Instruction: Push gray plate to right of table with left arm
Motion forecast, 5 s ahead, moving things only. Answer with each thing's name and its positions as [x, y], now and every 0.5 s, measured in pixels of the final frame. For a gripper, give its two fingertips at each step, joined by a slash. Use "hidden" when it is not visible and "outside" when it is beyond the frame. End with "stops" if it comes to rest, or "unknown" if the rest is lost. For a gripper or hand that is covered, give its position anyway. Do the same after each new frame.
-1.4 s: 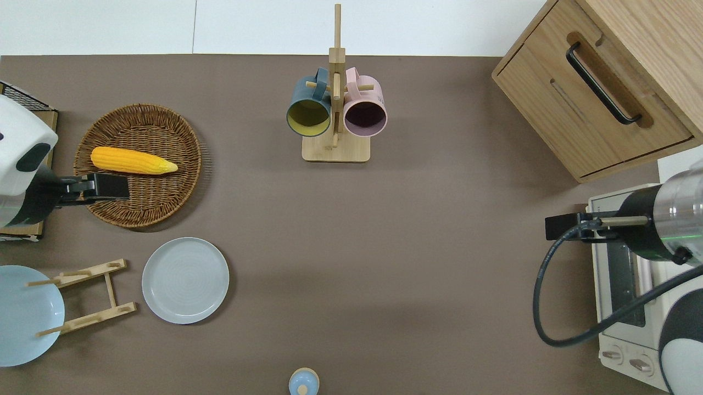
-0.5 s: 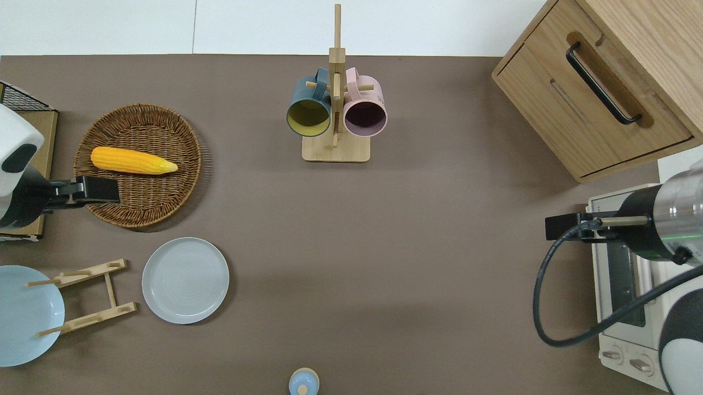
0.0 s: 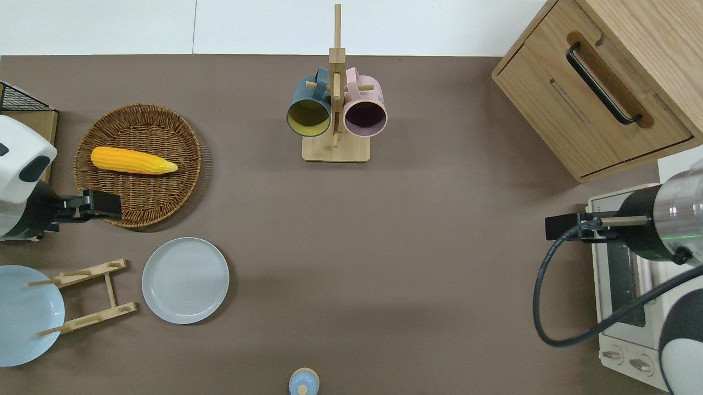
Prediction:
gray plate: [186, 280] [186, 280] [186, 280] [186, 280] [186, 280] [186, 280] [187, 280] [188, 281] [189, 281] [202, 281] [238, 281]
left gripper: [121, 204]/[121, 208] [129, 224]/[129, 229] [137, 244]/[137, 249] [146, 264]/[146, 269] [155, 277]/[155, 281] [162, 287]/[162, 291] [159, 288]/[159, 292] [157, 288]/[157, 293] [158, 288]/[158, 292] [171, 287]/[171, 292] [209, 287]/[209, 292]

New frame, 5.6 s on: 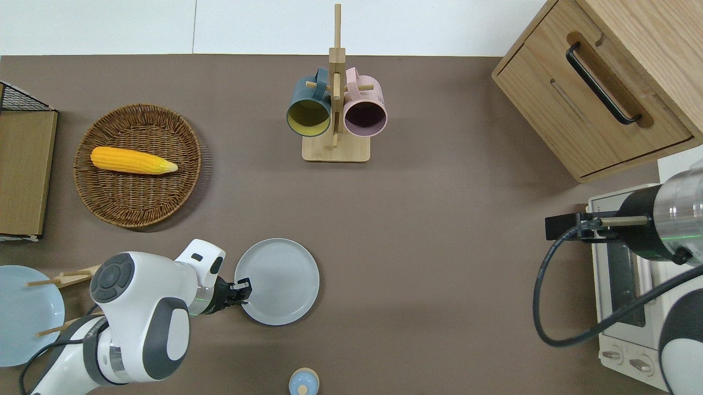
gray plate: [277, 281] [342, 291] [356, 289] [369, 284] [382, 280] [394, 275] [403, 272] [411, 269] stops
left gripper: [250, 287]/[250, 292] [325, 300]/[327, 303] [337, 300]/[339, 303] [350, 295]/[353, 298] [364, 290]/[366, 294] [376, 286]/[378, 289] [387, 282]/[389, 285] [396, 277]/[399, 280] [381, 267]/[383, 272] [335, 256]/[336, 260] [298, 247]/[298, 251]

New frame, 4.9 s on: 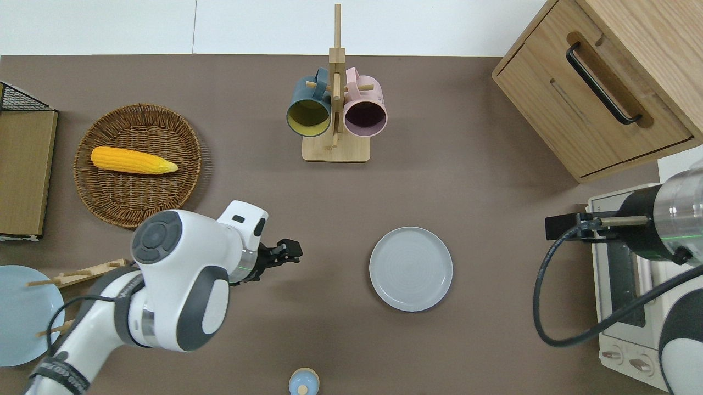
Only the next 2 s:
left gripper: [301, 248]/[301, 252] [285, 242]/[285, 246] [204, 204]/[204, 208] [157, 175]/[157, 180] [143, 164]/[143, 168]

